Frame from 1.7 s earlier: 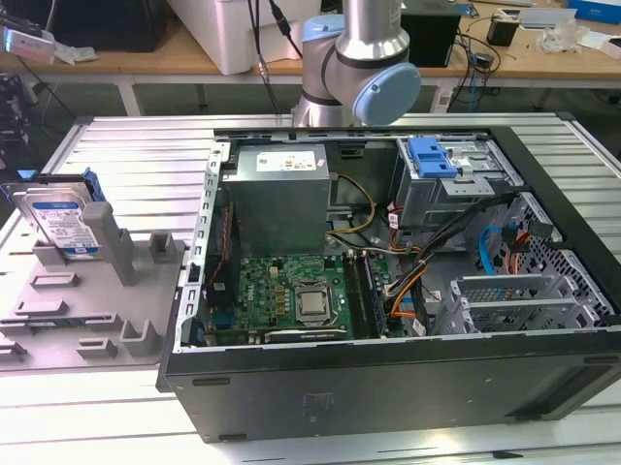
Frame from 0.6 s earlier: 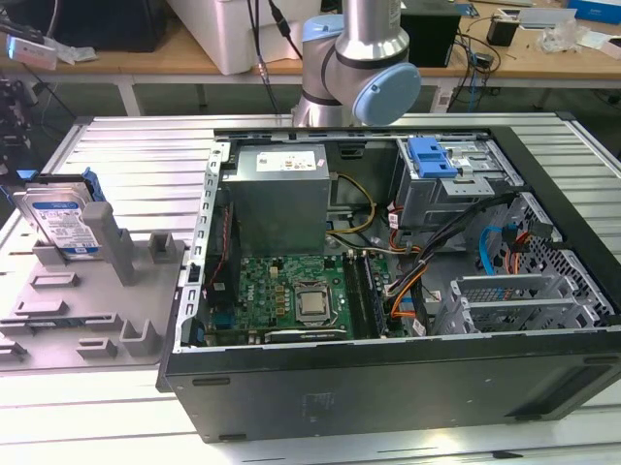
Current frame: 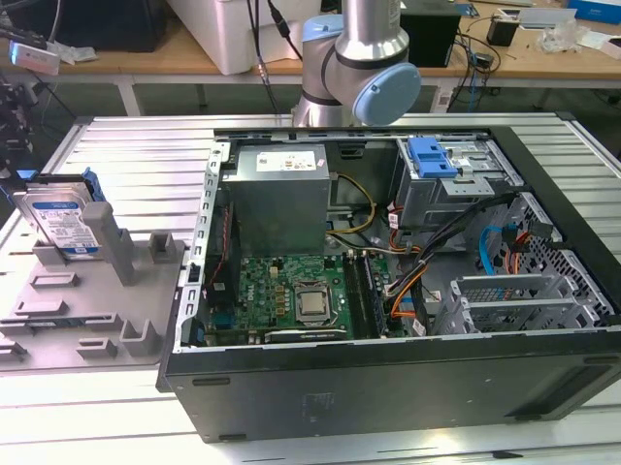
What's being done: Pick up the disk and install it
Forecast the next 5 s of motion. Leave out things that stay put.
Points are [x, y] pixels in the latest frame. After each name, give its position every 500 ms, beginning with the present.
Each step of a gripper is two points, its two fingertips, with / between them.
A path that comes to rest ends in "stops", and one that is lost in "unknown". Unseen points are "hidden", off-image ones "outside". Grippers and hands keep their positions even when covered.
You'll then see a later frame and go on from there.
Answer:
gripper: [27, 175]/[15, 192] [29, 178]/[17, 195] [30, 180]/[18, 197] [31, 183]/[19, 200] [33, 186]/[20, 203] [34, 188]/[21, 205] [35, 191]/[23, 208] stops

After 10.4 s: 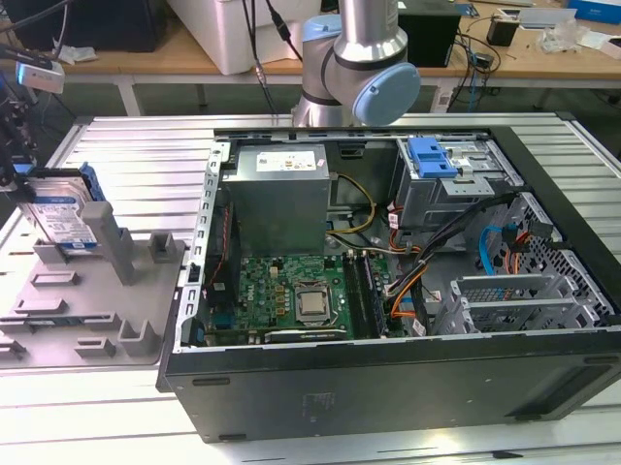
hard disk in blue caddy: [62, 213] [61, 211] [60, 209] [59, 207] [57, 205] [56, 202] [54, 199] [52, 195] [50, 191] [48, 187] [45, 182]
gripper: [32, 190]/[22, 204] [30, 188]/[20, 201] [29, 186]/[18, 199] [27, 184]/[17, 197] [25, 181]/[15, 195] [23, 178]/[13, 192] [21, 174]/[10, 188] [18, 170]/[7, 184] [15, 166]/[4, 179] [11, 160]/outside [7, 154]/outside

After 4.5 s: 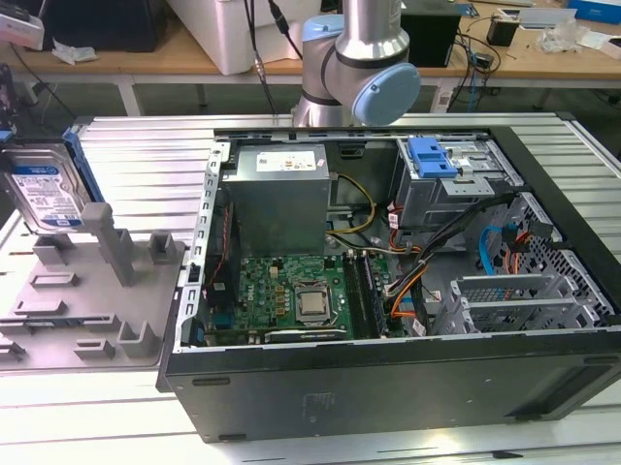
hard disk in blue caddy: [48, 187] [45, 182] [42, 177] [39, 172] [36, 168] [32, 162] [28, 155] [24, 148] [19, 141] [14, 133] [7, 124]
gripper: [11, 160]/outside [7, 154]/outside [4, 149]/outside [1, 144]/outside outside outside outside outside outside outside outside

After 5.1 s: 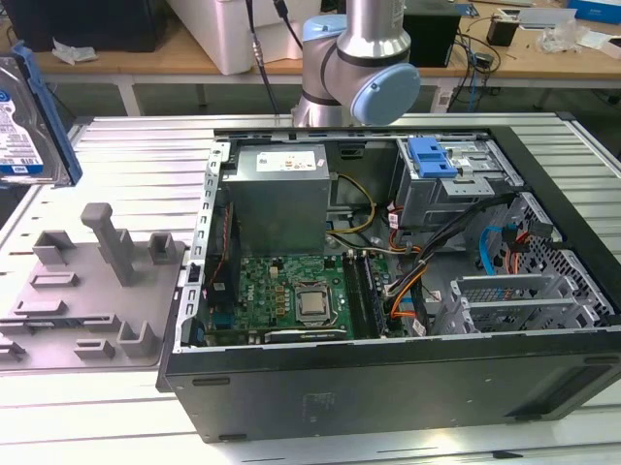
hard disk in blue caddy: [6, 122] [3, 117] [2, 113] [5, 113] [7, 112] [10, 112] [13, 111] [18, 112] [24, 113] [30, 114] [37, 115]

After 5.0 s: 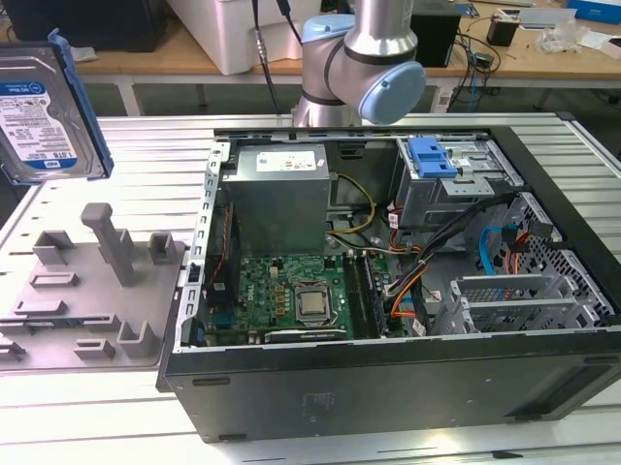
hard disk in blue caddy: [37, 115] [45, 116] [51, 117] [56, 117] [62, 118] [68, 119] [73, 120] [76, 120] [78, 121] [81, 120] [86, 118]
gripper: outside outside outside [2, 83]/outside [7, 85]/outside [13, 86]/[3, 100] [19, 87]/[10, 101] [20, 87]/[10, 101] [23, 88]/[13, 101] [25, 88]/[14, 102] [33, 84]/[22, 98]

